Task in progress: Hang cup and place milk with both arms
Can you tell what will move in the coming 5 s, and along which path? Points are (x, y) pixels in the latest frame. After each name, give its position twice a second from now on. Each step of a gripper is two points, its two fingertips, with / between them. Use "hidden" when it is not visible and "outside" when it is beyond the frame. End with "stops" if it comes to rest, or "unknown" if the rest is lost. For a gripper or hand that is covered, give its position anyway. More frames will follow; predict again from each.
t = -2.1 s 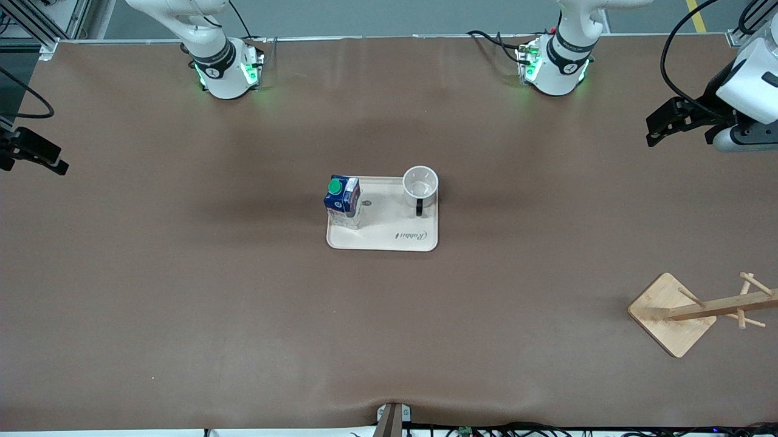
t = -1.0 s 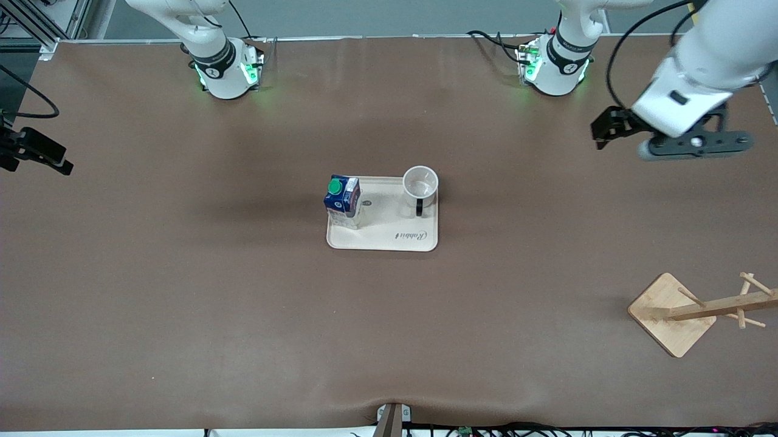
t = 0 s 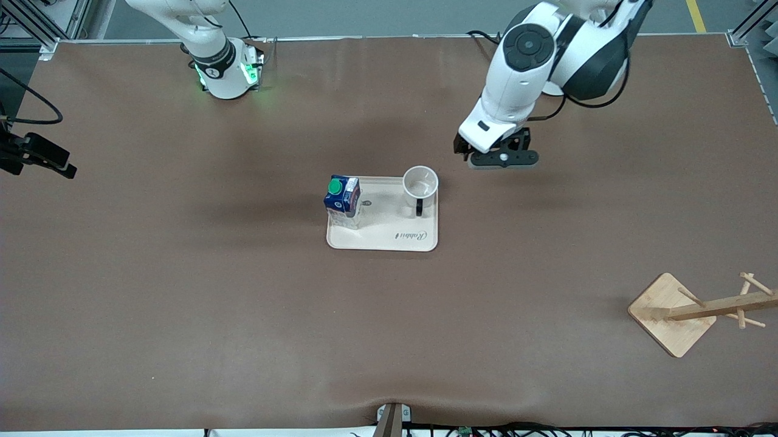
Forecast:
white smiley mug with black handle: (421, 189) (421, 189) (421, 189) (421, 189) (432, 194) (461, 206) (566, 228) (668, 239) (712, 245) (723, 252) (732, 254)
robot's left gripper: (467, 159)/(506, 158) (435, 166)/(469, 170) (421, 169)/(448, 174) (423, 176)/(440, 179) (431, 187)/(433, 187) (469, 202)/(472, 202) (580, 229)/(584, 229) (700, 241)/(703, 242) (735, 250)/(738, 251) (741, 258)/(744, 259) (748, 260)/(750, 261)

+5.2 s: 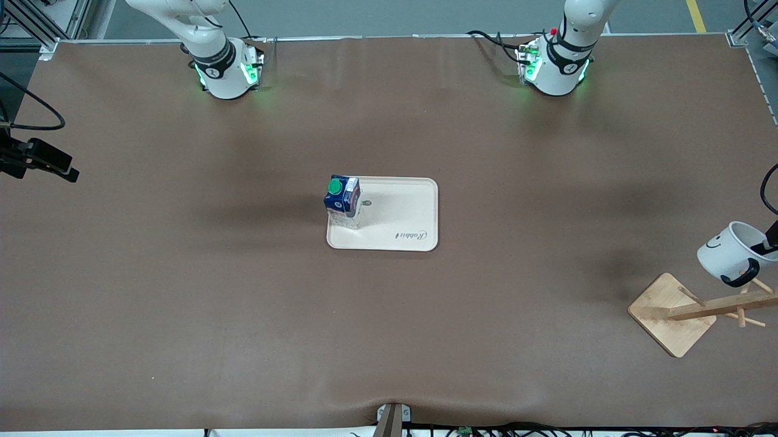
white smiley mug with black handle: (735, 254) (733, 265) (731, 275) (728, 286) stops
robot's left gripper: (751, 259)/(754, 260) (750, 261)/(760, 264) (737, 261)/(773, 268) (684, 244)/(726, 238) (658, 230)/(706, 221) (670, 215)/(724, 208) (660, 185)/(713, 179) (658, 176)/(711, 172) stops
robot's right gripper: (25, 174)/(74, 177) (26, 174)/(75, 178) (28, 176)/(77, 180) (31, 177)/(79, 181) (35, 180)/(83, 184) (37, 181)/(84, 184) (43, 179)/(89, 182) (56, 181)/(102, 183) (85, 193)/(130, 193) (156, 198)/(197, 195) (235, 207)/(274, 208)

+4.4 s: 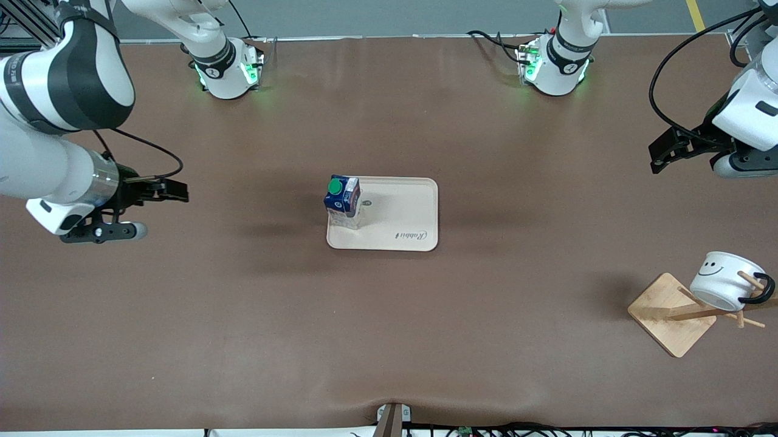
blue and white milk carton: (343, 202) (343, 202) (343, 202) (343, 202) (343, 202) (343, 202) (287, 213) (212, 225) (150, 234) (163, 216) (164, 215)
robot's right gripper: (142, 201)/(184, 197) (206, 203)/(246, 202) (274, 209)/(310, 215) (299, 203)/(334, 212) (324, 193)/(359, 200) (325, 192)/(351, 197) (290, 198)/(311, 205) (164, 224)/(185, 227) (124, 225)/(143, 228) (138, 208)/(156, 210) (130, 207)/(160, 211)

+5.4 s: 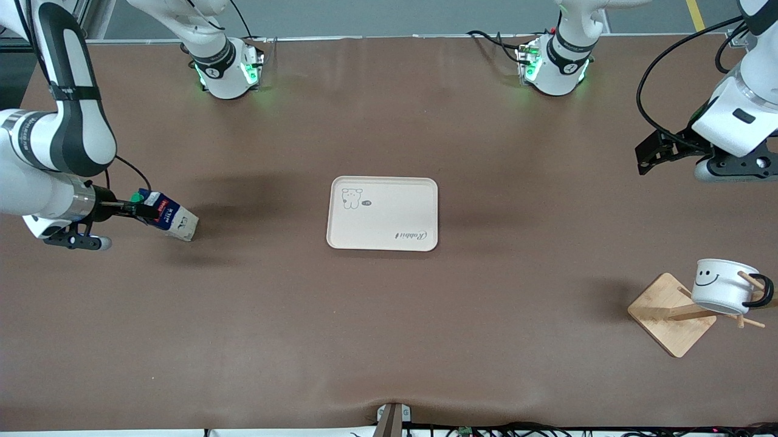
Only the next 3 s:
robot's right gripper: (122, 210)/(155, 214) (98, 211)/(137, 212) (14, 198)/(65, 200) outside/(47, 135) (29, 140)/(74, 146) (25, 147)/(71, 153) (22, 151)/(68, 158)

